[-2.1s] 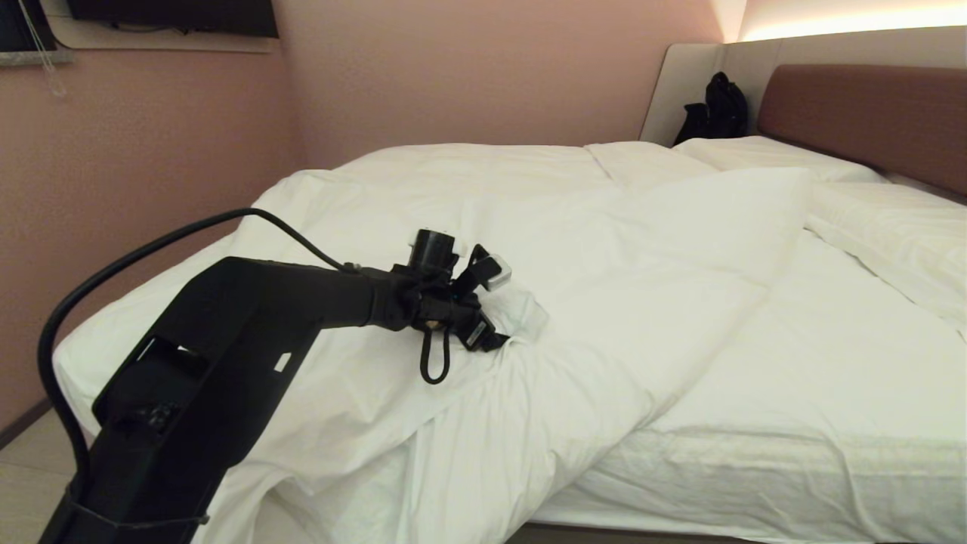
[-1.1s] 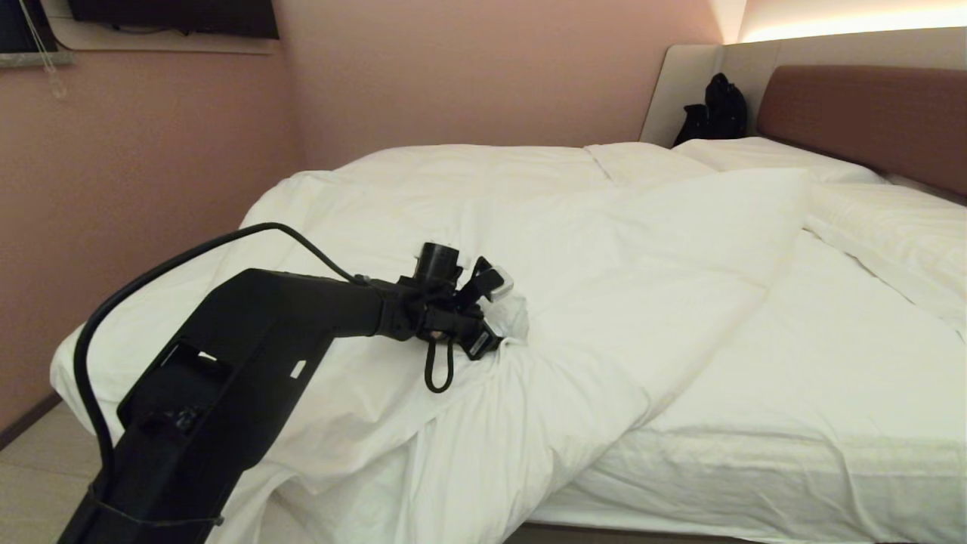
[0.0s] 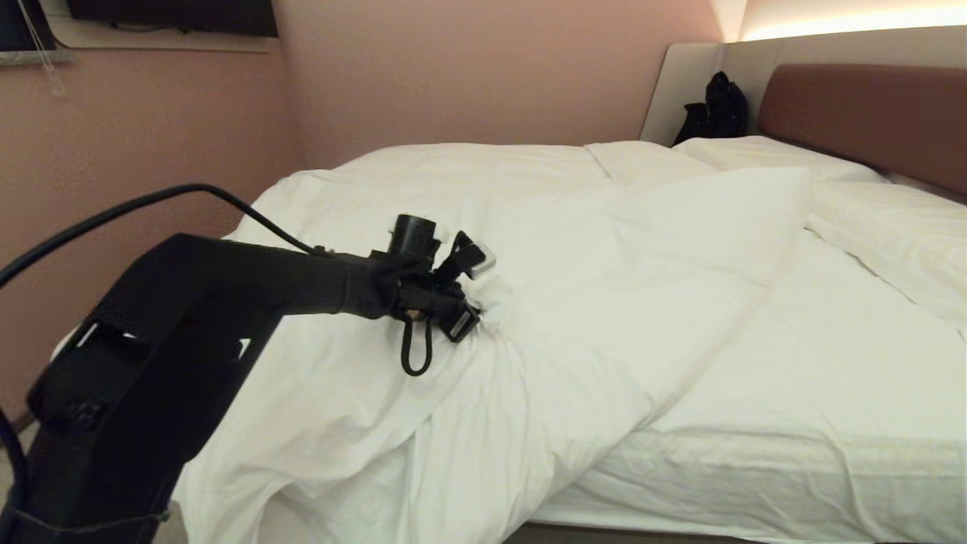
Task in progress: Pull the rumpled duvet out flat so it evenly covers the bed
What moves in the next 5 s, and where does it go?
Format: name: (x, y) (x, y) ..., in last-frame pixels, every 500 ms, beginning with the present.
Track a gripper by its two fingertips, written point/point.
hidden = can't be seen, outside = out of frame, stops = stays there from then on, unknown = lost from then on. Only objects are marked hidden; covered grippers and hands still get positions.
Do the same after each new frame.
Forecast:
white duvet: (437, 322) (432, 322) (426, 320) (407, 315) (393, 325) (380, 332) (378, 332) (375, 331) (376, 332) (380, 334) (384, 336)
black gripper: (488, 316)/(485, 311) (430, 283)/(427, 278) (302, 252)/(299, 248) (121, 239)/(118, 234) outside outside outside outside outside outside outside

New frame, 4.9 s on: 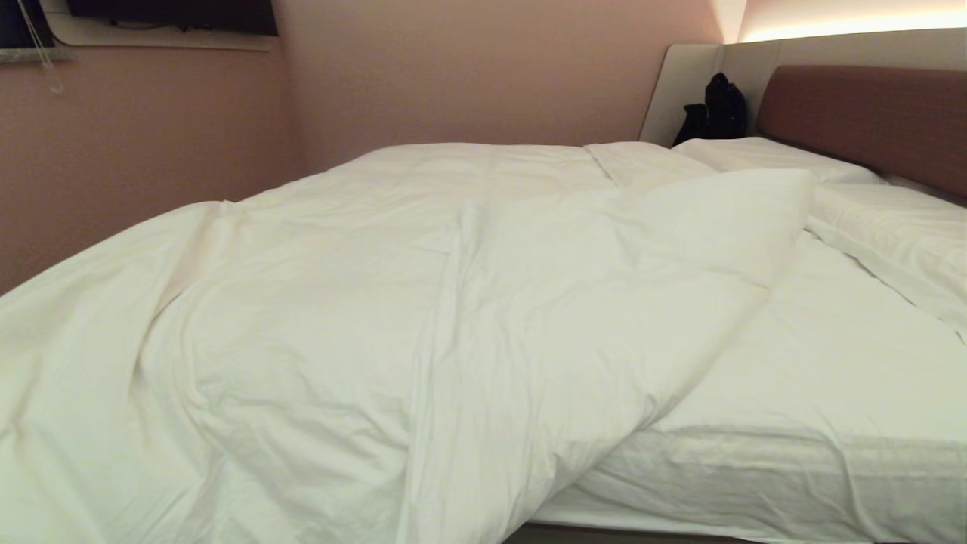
black gripper: outside outside outside outside outside (14, 227)/(0, 228) (42, 274)/(12, 270) (45, 276)/(14, 272) (80, 248)/(39, 246) outside outside

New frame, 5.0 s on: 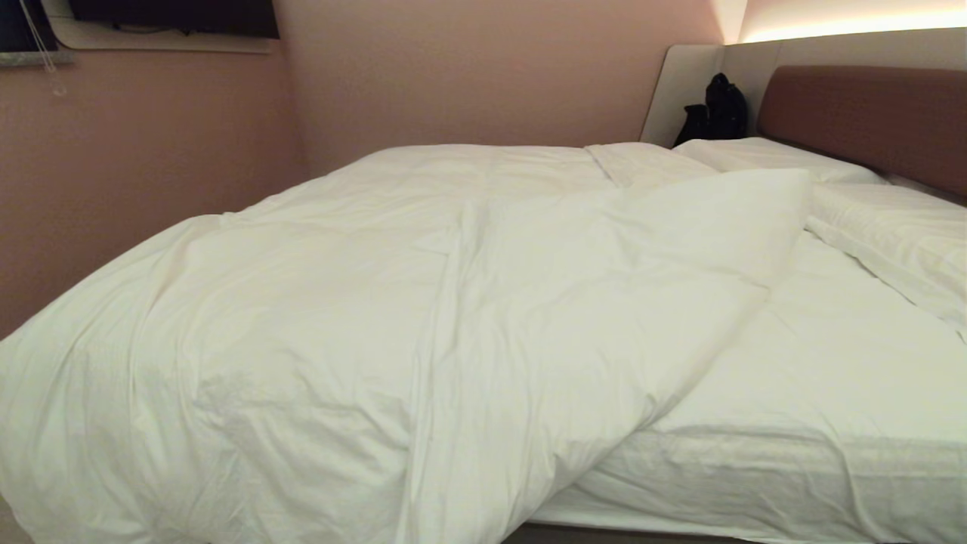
white duvet: (388, 337) (388, 337) (388, 337) (388, 337) (388, 337) (388, 337) (388, 337) (394, 337) (410, 337) (444, 337) (491, 337)

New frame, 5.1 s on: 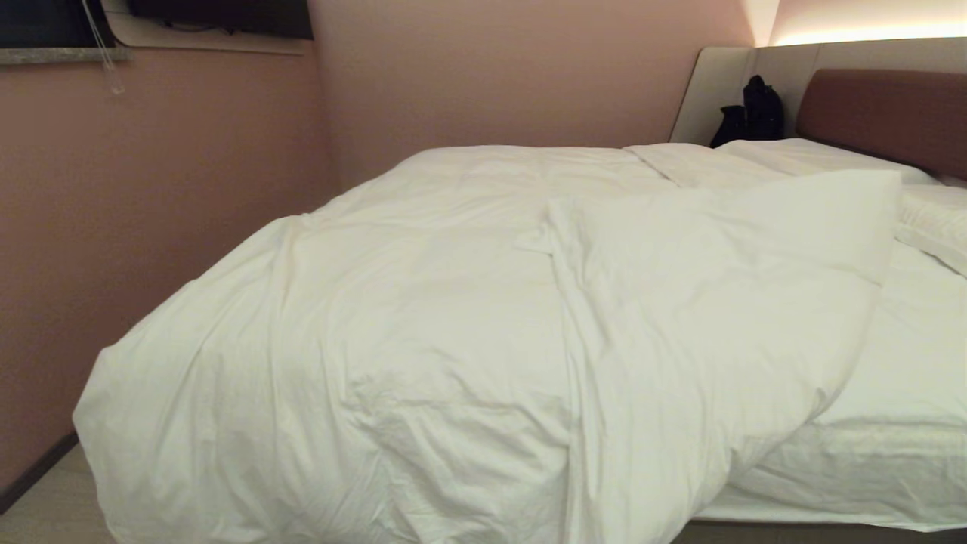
white duvet: (497, 337) (545, 337) (588, 338) (623, 340) (650, 342) (658, 342) stops

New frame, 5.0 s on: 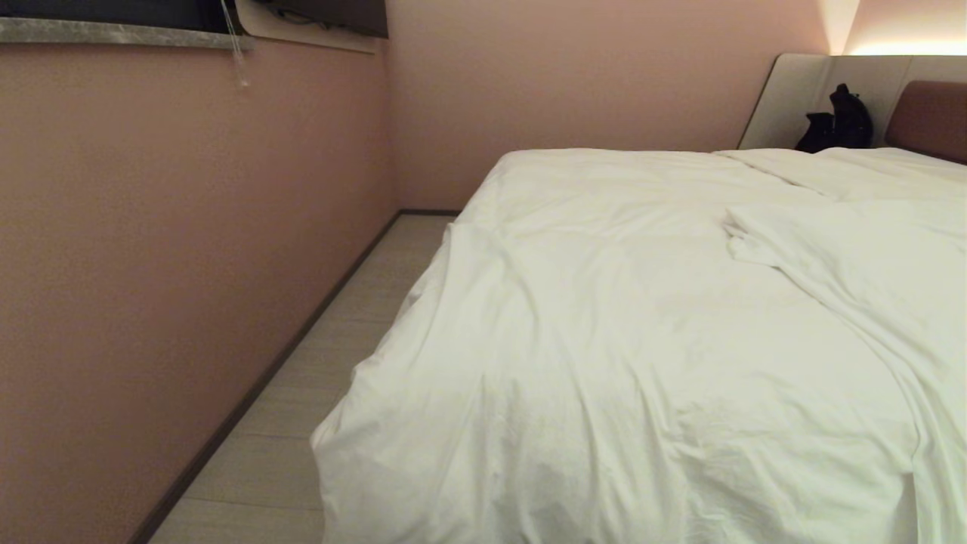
black gripper: outside (48, 345)/(41, 338) (269, 238)/(262, 239) (341, 227)/(334, 231) (352, 252)/(344, 257) (362, 265)/(353, 275) (382, 274)/(371, 291) (405, 299)/(380, 311) (416, 299)/(389, 311) (428, 304)/(400, 314) (434, 311)/(405, 318)

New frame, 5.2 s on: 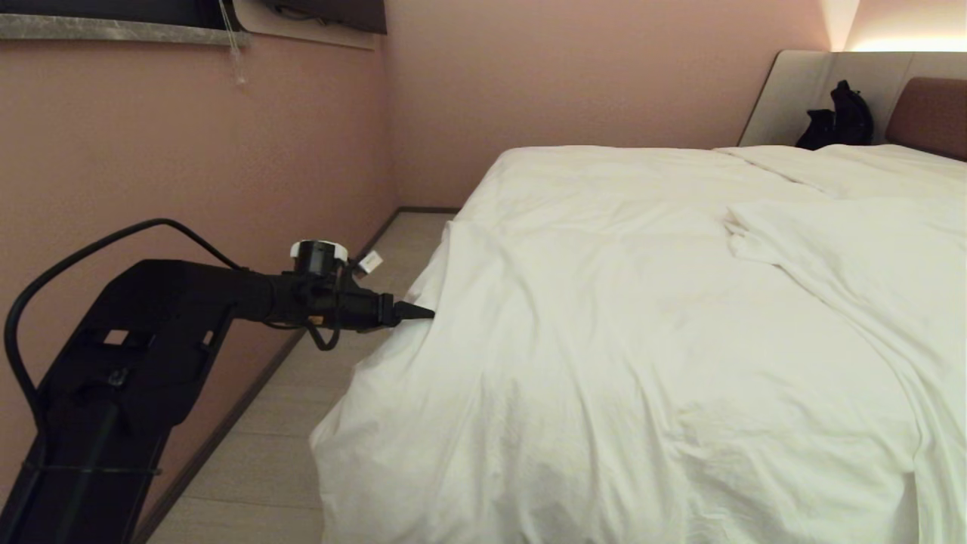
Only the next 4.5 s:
black gripper: (435, 314)/(406, 320) (435, 317)/(408, 321) (435, 319)/(409, 322) (427, 322)/(418, 323) (417, 317)/(414, 320) (395, 323)/(392, 326) (376, 328)/(373, 331) (374, 332)/(369, 335) (369, 338)/(352, 343) (366, 324)/(342, 333)

